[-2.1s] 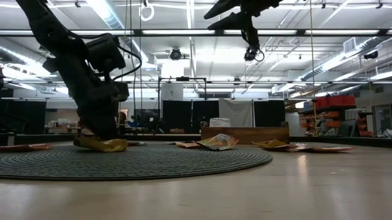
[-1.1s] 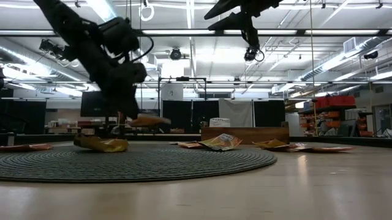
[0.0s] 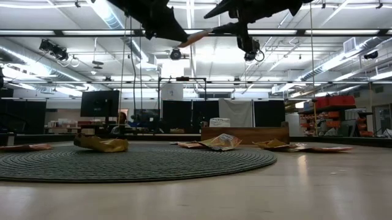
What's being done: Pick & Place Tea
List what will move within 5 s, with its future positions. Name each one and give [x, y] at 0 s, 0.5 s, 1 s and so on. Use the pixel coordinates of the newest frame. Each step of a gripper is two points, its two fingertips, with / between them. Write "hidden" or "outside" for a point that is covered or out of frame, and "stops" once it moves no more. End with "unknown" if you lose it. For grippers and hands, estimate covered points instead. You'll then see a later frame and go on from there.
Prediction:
white and orange Tazo tea packet: [196, 37] [197, 35] [200, 37] [211, 65] [215, 101] [216, 111] [218, 120] [218, 126] stops
robot's left gripper: [189, 41]/[189, 41] [192, 34]/[192, 34] [185, 40]/[186, 39] [160, 31]/[161, 29] [153, 13]/[154, 10] [153, 8]/[154, 4] [153, 8]/[154, 4] [153, 8]/[154, 4] [155, 4]/outside [154, 13]/[155, 10] [120, 60]/[122, 58]
robot's right gripper: [205, 18]/[208, 32] [205, 18]/[206, 24] [206, 26]/[206, 26] [221, 62]/[221, 62] [220, 96]/[220, 96] [223, 104]/[223, 104] [221, 114]/[221, 114] [221, 115]/[221, 115] [223, 101]/[224, 101] [245, 64]/[246, 67] [261, 38]/[263, 49]

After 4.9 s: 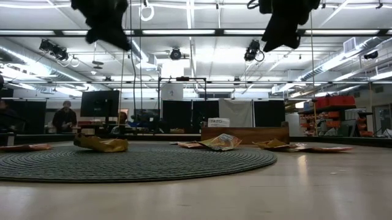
yellow and red tea packet: [271, 144] [271, 144] [271, 144] [271, 144] [271, 144] [271, 144] [270, 144] [268, 144] [268, 144] [263, 142] [264, 138]
robot's left gripper: [129, 51]/[130, 49] [119, 77]/[123, 74] [127, 76]/[132, 71] [127, 75]/[133, 70] [127, 74]/[133, 68] [128, 72]/[135, 65] [133, 70]/[140, 63] [151, 56]/[158, 46] stops
robot's right gripper: [263, 42]/[264, 52] [258, 40]/[265, 52] [289, 76]/[301, 81] [278, 115]/[291, 116] [276, 134]/[286, 134] [283, 151]/[294, 152] [291, 142]/[292, 142] [257, 89]/[257, 89] [270, 124]/[283, 127] [264, 144]/[278, 146] [266, 152]/[271, 152]

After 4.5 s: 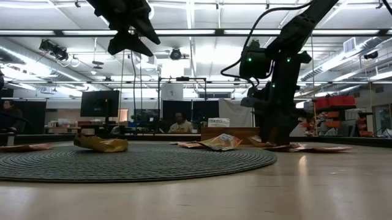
yellow and red tea packet: [263, 142] [264, 138] [265, 134] [232, 93] [199, 51] [189, 40] [185, 37] [187, 34] [191, 30] [195, 25] [199, 14]
robot's left gripper: [152, 55]/[159, 44] [152, 55]/[159, 44] [152, 55]/[159, 44] [167, 39]/[175, 24] [173, 38]/[181, 23] [174, 38]/[182, 22] [176, 46]/[184, 32] [177, 45]/[181, 38] [178, 41]/[178, 41] [186, 22]/[186, 22] [190, 12]/[190, 11]
robot's right gripper: [264, 144]/[278, 146] [266, 152]/[271, 152] [267, 134]/[267, 134] [228, 71]/[228, 71] [198, 47]/[198, 47] [191, 45]/[191, 45] [187, 41]/[187, 41] [191, 45]/[191, 45] [193, 40]/[194, 42] outside/[203, 10] outside/[207, 8]

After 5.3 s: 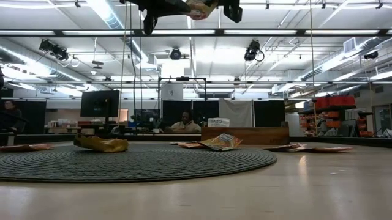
yellow and red tea packet: [201, 8] [213, 34] [236, 70] [243, 104] [244, 114] [245, 123] [245, 127] stops
robot's left gripper: [190, 11]/[190, 11] [183, 22]/[185, 18] [172, 25]/[173, 20] [170, 23]/[172, 18] [170, 23]/[172, 17] [170, 24]/[172, 18] [146, 51]/[148, 48] [109, 78]/[112, 76] [90, 112]/[99, 108] [80, 132]/[97, 127] [77, 145]/[91, 142]
robot's right gripper: [208, 2]/[208, 5] [222, 29]/[222, 29] [241, 65]/[241, 65] [247, 97]/[247, 97] [249, 114]/[249, 114] [248, 119]/[249, 119] [247, 102]/[250, 103] [246, 73]/[251, 77] [227, 56]/[233, 66] [222, 47]/[229, 59] [222, 47]/[229, 59]

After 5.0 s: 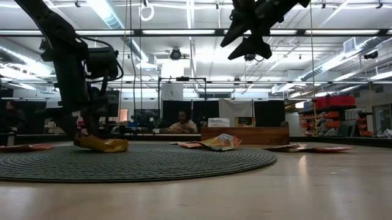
yellow-orange tea packet: [96, 142] [97, 140] [111, 112] [128, 83] [145, 54] [152, 41] [155, 40] [182, 57] [222, 84] [240, 103] [244, 115]
robot's left gripper: [77, 145]/[91, 142] [85, 144]/[87, 143] [112, 111]/[112, 111] [143, 52]/[143, 52] [147, 46]/[147, 46] [151, 40]/[151, 40] [150, 41]/[151, 39] [142, 48]/[145, 44] [139, 45]/[141, 41] [140, 38]/[142, 32] [142, 33]/[144, 26]
robot's right gripper: [222, 47]/[229, 59] [222, 48]/[229, 59] [213, 34]/[219, 49] [183, 25]/[191, 39] [163, 29]/[172, 43] [160, 30]/[168, 44] [164, 35]/[164, 35] [214, 52]/[214, 52] [241, 76]/[241, 76] [248, 100]/[248, 100] [250, 112]/[250, 112]

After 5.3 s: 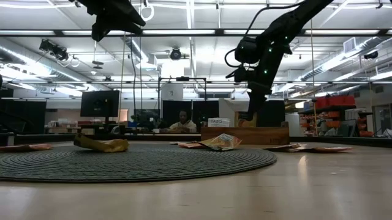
robot's left gripper: [142, 32]/[145, 25] [142, 32]/[145, 25] [118, 57]/[122, 51] [64, 79]/[68, 71] [46, 120]/[45, 116] [44, 137]/[28, 138] [53, 143]/[36, 146] [48, 144]/[39, 145] [44, 140]/[44, 140] [43, 129]/[39, 129] [45, 144]/[32, 147]
robot's right gripper: [249, 116]/[249, 116] [248, 115]/[249, 115] [239, 103]/[241, 102] [214, 72]/[217, 74] [195, 47]/[197, 54] [190, 39]/[194, 47] [188, 34]/[192, 42] stops

